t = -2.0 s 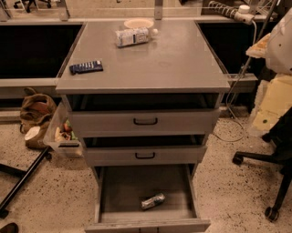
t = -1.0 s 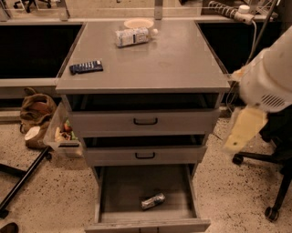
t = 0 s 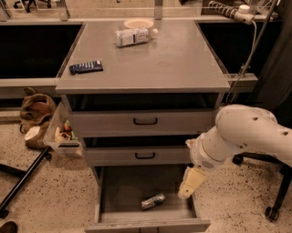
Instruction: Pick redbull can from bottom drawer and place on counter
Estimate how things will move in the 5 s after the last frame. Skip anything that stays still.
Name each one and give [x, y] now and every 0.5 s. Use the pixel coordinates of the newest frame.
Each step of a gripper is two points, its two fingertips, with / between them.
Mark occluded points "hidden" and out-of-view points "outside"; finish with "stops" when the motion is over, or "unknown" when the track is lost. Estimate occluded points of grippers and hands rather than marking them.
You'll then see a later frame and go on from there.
robot gripper: [182, 196]/[186, 142] [177, 197]/[182, 144] [159, 205]/[166, 156] [140, 211]/[151, 168] [137, 210]/[151, 171] [137, 210]/[151, 172] [137, 209]/[149, 174] [139, 209]/[150, 173] [143, 209]/[154, 175] [147, 208]/[158, 176] [146, 207]/[157, 176]

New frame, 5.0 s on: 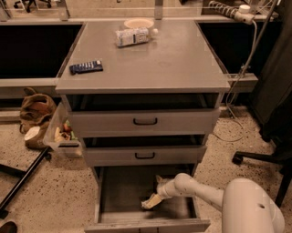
silver and blue Red Bull can: [153, 201] [153, 201] [153, 201] [152, 201] [150, 202] [153, 197] [159, 192] [163, 185] [164, 182] [166, 176] [171, 163]
robot gripper: [146, 207]/[157, 176] [147, 209]/[157, 178] [151, 214]/[158, 182] [151, 211]/[156, 188] [150, 206]/[153, 193] [154, 202]/[158, 190] [159, 197]/[163, 185] [163, 191]/[168, 179] [164, 189]/[169, 175] [166, 183]/[171, 169] [172, 171]/[176, 155]

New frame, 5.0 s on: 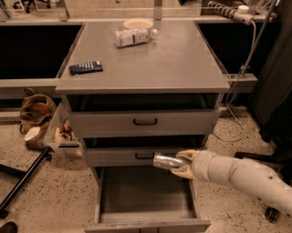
silver and blue Red Bull can: [171, 163] [178, 141] [179, 126] [179, 101] [178, 75] [168, 41] [155, 28] [150, 46] [145, 63] [147, 71] [146, 71]
robot gripper: [172, 171]/[176, 155] [177, 150]/[183, 132] [179, 136]/[185, 116] [179, 111]/[185, 91] [178, 86]/[184, 65] [169, 52]/[178, 28] [157, 39]/[163, 17] [152, 54]/[157, 33] [146, 70]/[150, 50] [148, 76]/[152, 59] [148, 76]/[152, 59]

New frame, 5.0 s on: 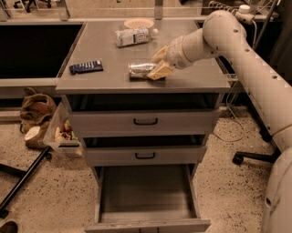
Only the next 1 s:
robot gripper: [148, 76]/[152, 59] [148, 75]/[153, 52] [149, 84]/[156, 43]

